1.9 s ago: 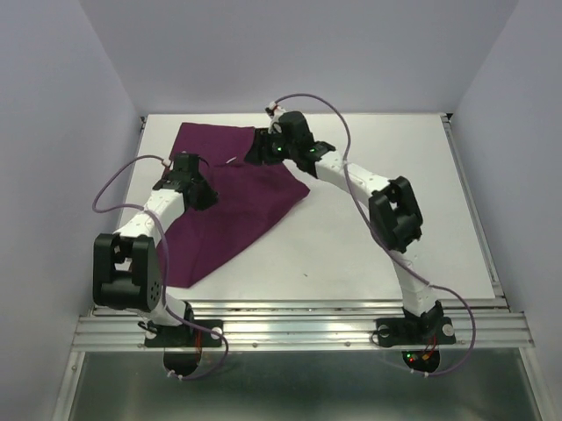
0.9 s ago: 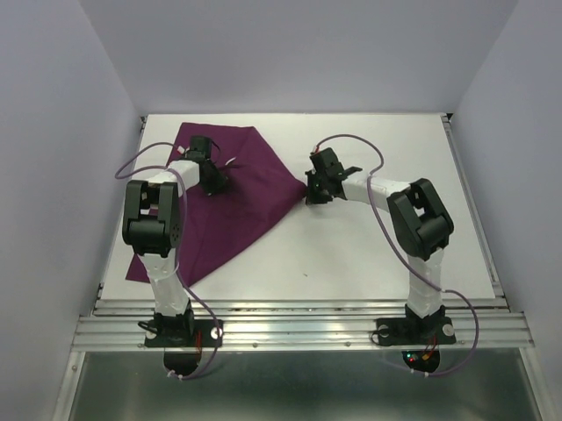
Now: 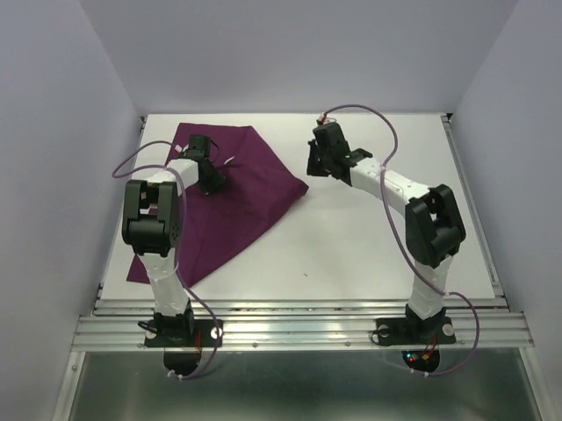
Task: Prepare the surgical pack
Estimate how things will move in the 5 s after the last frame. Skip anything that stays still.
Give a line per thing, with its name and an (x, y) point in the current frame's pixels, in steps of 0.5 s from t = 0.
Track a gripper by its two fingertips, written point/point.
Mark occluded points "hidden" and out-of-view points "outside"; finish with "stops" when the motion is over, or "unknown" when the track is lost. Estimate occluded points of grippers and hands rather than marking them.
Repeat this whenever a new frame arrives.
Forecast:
purple cloth: (213, 202) (213, 200) (212, 198) (212, 198) (218, 196) (227, 191) (238, 193) (251, 218) stops
left gripper: (219, 189)/(225, 184) (218, 185)/(224, 180) (207, 183)/(213, 179) (223, 190)/(229, 185) (233, 193)/(239, 189) (239, 196)/(245, 191) (247, 203)/(253, 199) (261, 227)/(268, 224) (256, 201)/(263, 198) (256, 152)/(264, 149) (254, 135)/(267, 134)
right gripper: (307, 171)/(310, 175) (286, 163)/(290, 168) (288, 166)/(292, 171) (288, 166)/(292, 171) (292, 173)/(295, 179) (298, 186)/(301, 192) (307, 203)/(310, 209) (323, 232)/(326, 238) (330, 209)/(333, 214) (330, 187)/(334, 192) (326, 186)/(330, 191)

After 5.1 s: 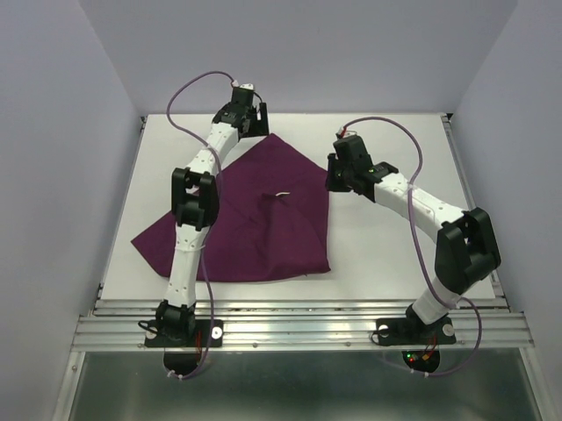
purple cloth: (250, 222) (250, 222) (250, 222) (250, 222) (251, 217) (251, 214) (251, 214) (249, 221) (241, 244) (238, 248) (235, 253)
left gripper: (253, 134)/(268, 133) (261, 142)/(274, 140) (267, 146)/(276, 144) (269, 149)/(274, 148) (272, 141)/(276, 139) (273, 138)/(278, 136) (271, 142)/(276, 139) (270, 162)/(274, 159) (265, 207)/(269, 203) (259, 224)/(263, 219) (248, 223)/(252, 218)
right gripper: (326, 186)/(329, 191) (321, 193)/(324, 198) (320, 194)/(323, 199) (325, 190)/(329, 196) (324, 187)/(328, 192) (321, 187)/(325, 192) (323, 183)/(327, 189) (334, 171)/(339, 178) (341, 196)/(346, 202) (328, 182)/(333, 187) (322, 180)/(327, 185)

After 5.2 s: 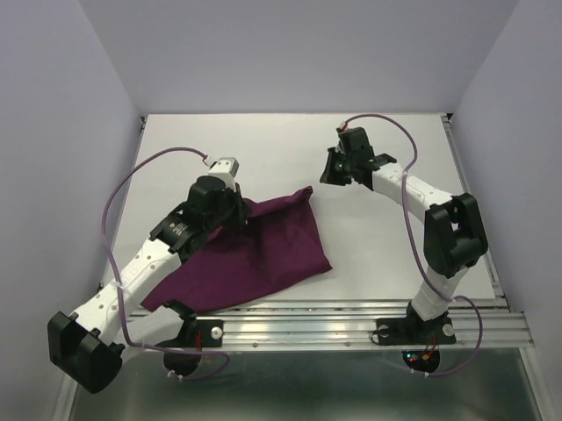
left gripper: (244, 223)/(248, 218) (231, 246)/(252, 239) (202, 261)/(223, 238) (183, 252)/(202, 227) (185, 244)/(198, 227) (185, 232)/(193, 222) (177, 227)/(187, 213) (168, 221)/(181, 204) (171, 218)/(184, 201) (190, 221)/(200, 208) (205, 220)/(213, 211)
right gripper: (320, 180)/(325, 184) (315, 183)/(320, 187) (298, 193)/(305, 199) (270, 233)/(283, 250) (256, 248)/(277, 267) (257, 253)/(277, 271) (263, 239)/(281, 259) (269, 225)/(284, 247) (281, 213)/(293, 233) (302, 204)/(308, 215) (311, 196)/(314, 203)

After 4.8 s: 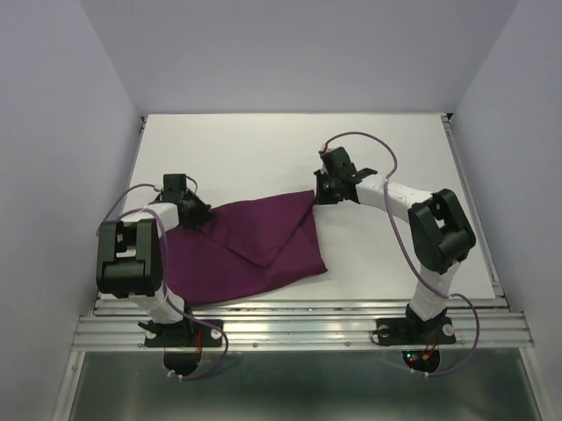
purple cloth: (228, 249) (228, 249) (234, 247) (235, 245) (236, 242) (237, 239) (237, 239) (240, 238) (240, 238) (242, 237) (245, 236)
left gripper: (201, 222)/(210, 212) (210, 217)/(219, 209) (247, 225)/(255, 219) (248, 219)/(256, 213) (250, 212)/(258, 206) (251, 205)/(259, 199) (256, 256)/(263, 250) (258, 257)/(264, 251) (249, 269)/(256, 263) (256, 254)/(263, 248) (262, 236)/(270, 231)
right gripper: (315, 198)/(318, 204) (304, 194)/(308, 200) (309, 200)/(313, 205) (315, 201)/(319, 207) (320, 202)/(325, 208) (326, 203)/(331, 210) (328, 210)/(332, 217) (327, 213)/(331, 219) (326, 214)/(330, 220) (328, 217)/(332, 223) (333, 229)/(336, 235)

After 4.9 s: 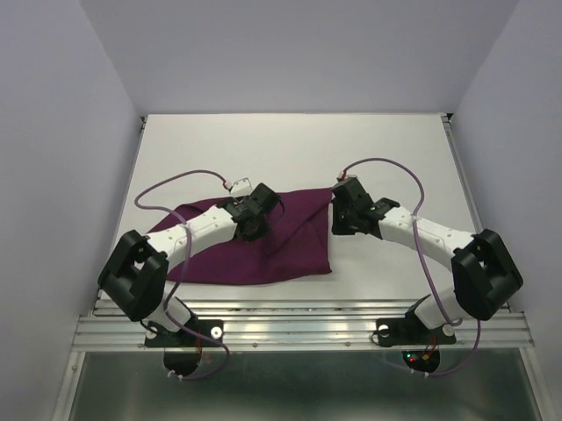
purple cloth: (242, 237) (254, 233) (263, 229) (266, 227) (264, 227) (268, 227) (277, 225) (287, 224) (294, 221) (300, 217) (303, 212)
left gripper: (259, 237)/(267, 231) (276, 235)/(283, 231) (259, 216)/(267, 211) (205, 209)/(218, 196) (161, 225)/(179, 207) (177, 217)/(191, 202) (205, 197)/(216, 186) (234, 177)/(240, 170) (267, 166)/(273, 161) (305, 163)/(310, 158) (339, 166)/(345, 160)
right gripper: (332, 228)/(335, 234) (338, 231)/(340, 237) (346, 228)/(348, 236) (349, 224)/(351, 233) (344, 220)/(346, 232) (343, 220)/(344, 232) (347, 222)/(349, 232) (351, 225)/(354, 233) (349, 225)/(352, 233) (342, 224)/(345, 232) (333, 222)/(336, 229)

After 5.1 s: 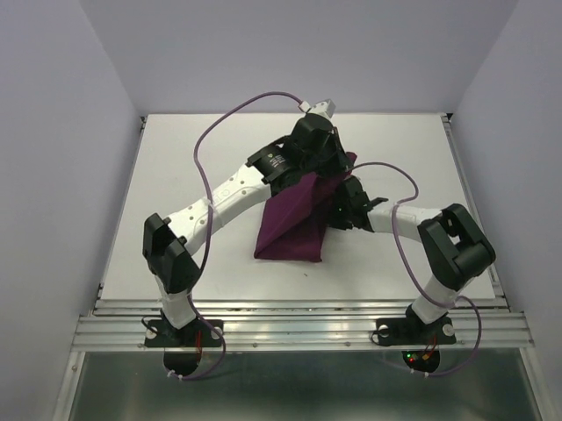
purple cloth: (300, 211) (292, 209) (288, 208) (287, 206) (292, 209) (295, 211) (295, 211) (295, 211) (296, 211) (304, 211) (313, 212)
left gripper: (344, 171)/(350, 166) (342, 168)/(347, 162) (338, 168)/(344, 162) (331, 163)/(336, 158) (345, 179)/(364, 172) (296, 170)/(320, 159) (246, 183)/(267, 173) (241, 196)/(262, 187) (244, 202)/(267, 191) (249, 192)/(269, 184) (263, 186)/(278, 181)
right gripper: (329, 220)/(333, 227) (316, 215)/(320, 222) (318, 217)/(322, 224) (344, 225)/(350, 232) (368, 227)/(376, 234) (365, 219)/(377, 227) (332, 213)/(348, 221) (339, 213)/(353, 220) (348, 221)/(356, 227) (360, 220)/(366, 226) (366, 227)/(371, 234)

